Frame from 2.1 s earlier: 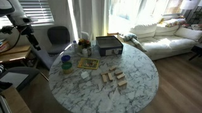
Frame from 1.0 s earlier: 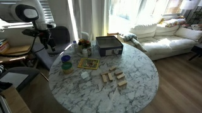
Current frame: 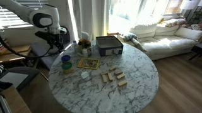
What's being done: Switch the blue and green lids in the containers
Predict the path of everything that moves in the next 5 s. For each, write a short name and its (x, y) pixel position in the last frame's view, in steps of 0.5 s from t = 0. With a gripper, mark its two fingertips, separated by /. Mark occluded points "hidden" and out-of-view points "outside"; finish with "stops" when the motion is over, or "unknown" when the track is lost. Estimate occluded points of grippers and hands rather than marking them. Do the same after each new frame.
blue lid: (66, 58) (66, 58) (66, 58) (66, 58) (66, 58) (66, 58) (68, 57) (70, 56) (72, 55) (78, 56) (82, 62)
gripper: (60, 53)/(52, 49) (67, 56)/(59, 52) (70, 59)/(63, 55) (71, 62)/(64, 57) (70, 61)/(66, 58) (70, 58)/(70, 58) (71, 56)/(71, 56) (72, 54)/(72, 53) (74, 54)/(74, 53) (81, 56)/(80, 56) (85, 62)/(84, 61)

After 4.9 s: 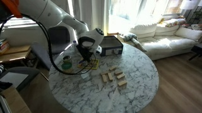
blue lid: (82, 62) (85, 64) (87, 64) stops
gripper: (84, 61)/(84, 61) (87, 64)/(87, 64) (90, 66)/(89, 65) (92, 68)/(89, 64) (86, 68)/(81, 62) (80, 69)/(74, 62) (76, 69)/(72, 61) (73, 71)/(69, 63) (71, 71)/(68, 64) (71, 69)/(70, 67) (71, 68)/(71, 67)

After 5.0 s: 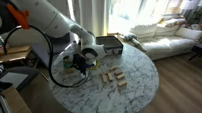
green lid: (68, 65) (68, 63) (66, 59) stops
gripper: (71, 68)/(71, 67) (71, 66)/(71, 65) (69, 60)/(69, 60) (66, 56)/(65, 56) (67, 57)/(67, 56) (70, 58)/(70, 57) (70, 58)/(70, 58) (70, 59)/(69, 58) (70, 60)/(68, 58) (73, 61)/(68, 55) (83, 62)/(77, 55)

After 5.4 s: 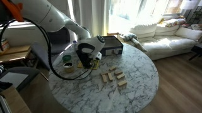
gripper: (86, 69)/(81, 61) (86, 71)/(83, 63) (86, 70)/(85, 63) (86, 69)/(85, 66) (86, 70)/(86, 67) (86, 70)/(86, 68) (86, 69)/(86, 68) (86, 68)/(86, 68) (86, 67)/(86, 66) (84, 65)/(84, 65) (78, 62)/(77, 62)

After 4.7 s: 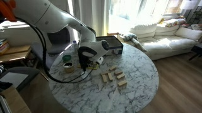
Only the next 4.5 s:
blue lid: hidden (74, 61) (69, 63) (67, 64) stops
gripper: (82, 64)/(82, 64) (75, 63)/(75, 62) (71, 66)/(71, 65) (68, 66)/(68, 66) (70, 66)/(69, 66) (70, 67)/(70, 67) (70, 67)/(69, 66) (74, 69)/(70, 64) (78, 65)/(71, 57) (80, 56)/(72, 48)

